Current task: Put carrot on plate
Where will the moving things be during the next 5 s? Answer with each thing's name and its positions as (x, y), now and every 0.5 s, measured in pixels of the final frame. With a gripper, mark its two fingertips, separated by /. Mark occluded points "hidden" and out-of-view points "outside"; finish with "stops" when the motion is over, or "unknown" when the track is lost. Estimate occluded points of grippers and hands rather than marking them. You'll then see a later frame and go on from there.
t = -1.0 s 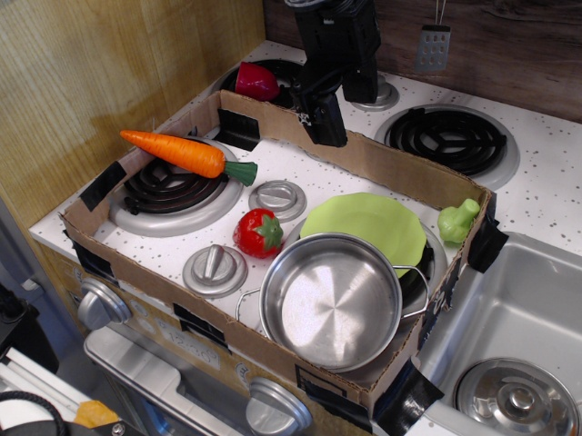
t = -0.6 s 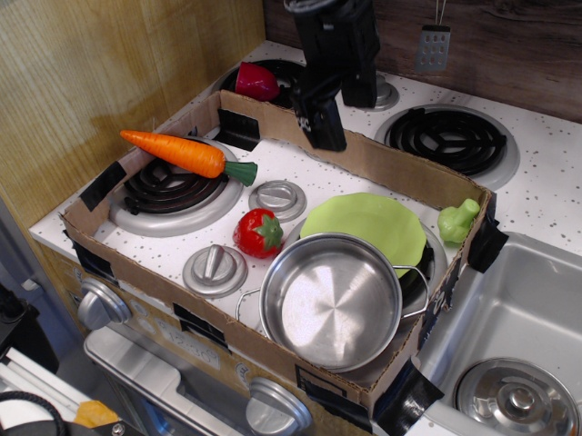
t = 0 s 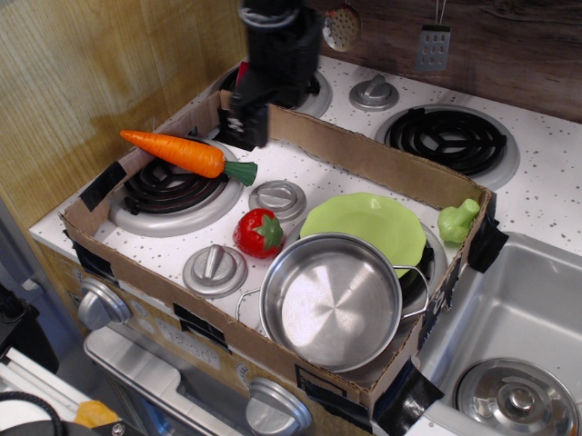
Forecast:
orange toy carrot: (190, 156) (190, 156) (189, 157) (193, 152) (207, 138) (242, 103) (286, 103) (331, 148) (354, 191) (357, 211) (356, 229)
black robot gripper: (255, 144)/(287, 104) (188, 154)/(218, 115) (173, 175)/(200, 138) (171, 176)/(188, 151) (183, 164)/(198, 142) (219, 133)/(232, 110) (261, 134)/(274, 111) (306, 180)/(317, 156) (328, 223)/(338, 198) (329, 238)/(340, 212) (318, 241)/(336, 198)

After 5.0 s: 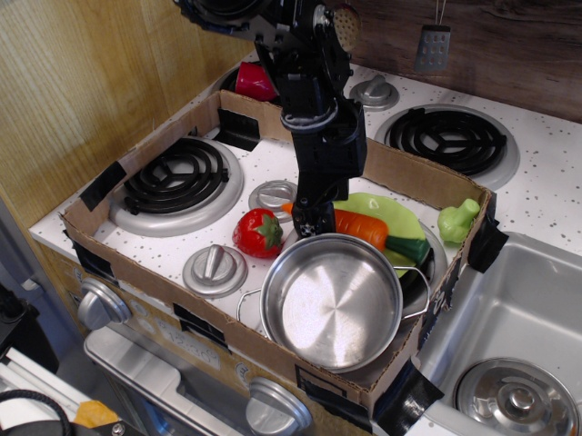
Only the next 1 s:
black robot gripper: (318, 241)/(336, 198) (312, 162)/(332, 119) (303, 128)/(326, 84)

